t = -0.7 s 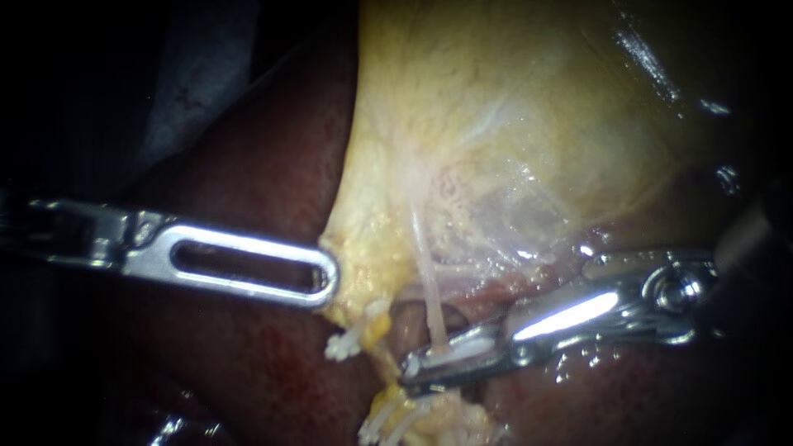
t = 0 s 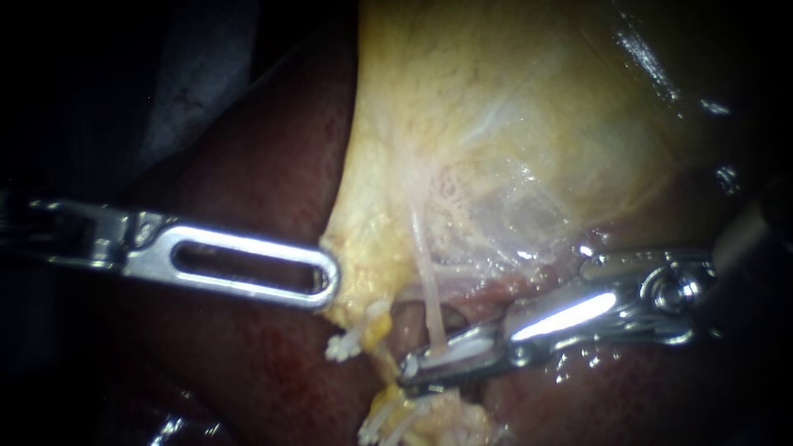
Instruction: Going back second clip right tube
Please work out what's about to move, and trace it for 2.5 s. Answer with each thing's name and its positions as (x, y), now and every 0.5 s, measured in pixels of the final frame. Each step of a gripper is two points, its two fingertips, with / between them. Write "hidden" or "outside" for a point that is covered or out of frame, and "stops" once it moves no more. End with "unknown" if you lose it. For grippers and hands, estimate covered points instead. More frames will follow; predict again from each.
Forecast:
left gripper: (337, 276)/(335, 280) (338, 278)/(336, 281) (338, 278)/(336, 281) (340, 280)/(338, 284) (349, 284)/(346, 288) (359, 287)/(356, 291)
right gripper: (404, 362)/(403, 388) (404, 318)/(406, 388) (422, 308)/(430, 373) (478, 271)/(495, 345) (511, 238)/(524, 320) (535, 207)/(543, 295)

